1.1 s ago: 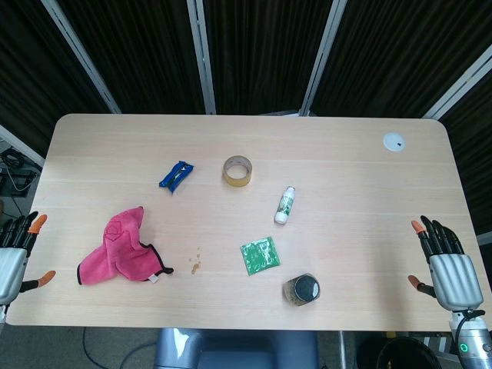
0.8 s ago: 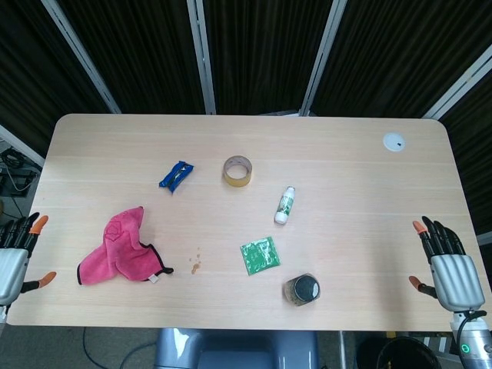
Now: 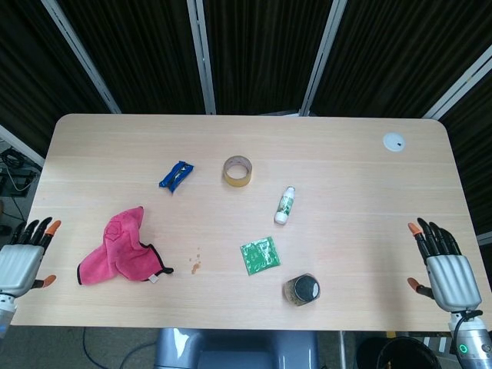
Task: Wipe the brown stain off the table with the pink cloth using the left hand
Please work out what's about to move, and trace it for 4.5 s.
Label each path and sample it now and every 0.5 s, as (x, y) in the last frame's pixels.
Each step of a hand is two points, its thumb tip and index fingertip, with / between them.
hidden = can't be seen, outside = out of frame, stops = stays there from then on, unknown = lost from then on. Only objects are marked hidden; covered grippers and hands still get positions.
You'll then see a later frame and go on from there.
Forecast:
pink cloth with black trim: (124, 251) (124, 251) (125, 251) (132, 251) (150, 255) (184, 259) (199, 274) (187, 271) (150, 251) (135, 225)
left robot hand: (55, 277)/(60, 221) (86, 264)/(102, 214) (107, 252)/(127, 208) (123, 251)/(138, 220) (142, 248)/(152, 229) (181, 254)/(188, 236) (199, 275)/(206, 259) (187, 275)/(193, 258) (141, 251)/(148, 232) (116, 227)/(121, 207)
right robot hand: (409, 279)/(409, 224) (407, 276)/(407, 221) (407, 274)/(407, 219) (406, 275)/(407, 221) (406, 275)/(407, 220) (408, 274)/(412, 219) (411, 272)/(421, 217) stops

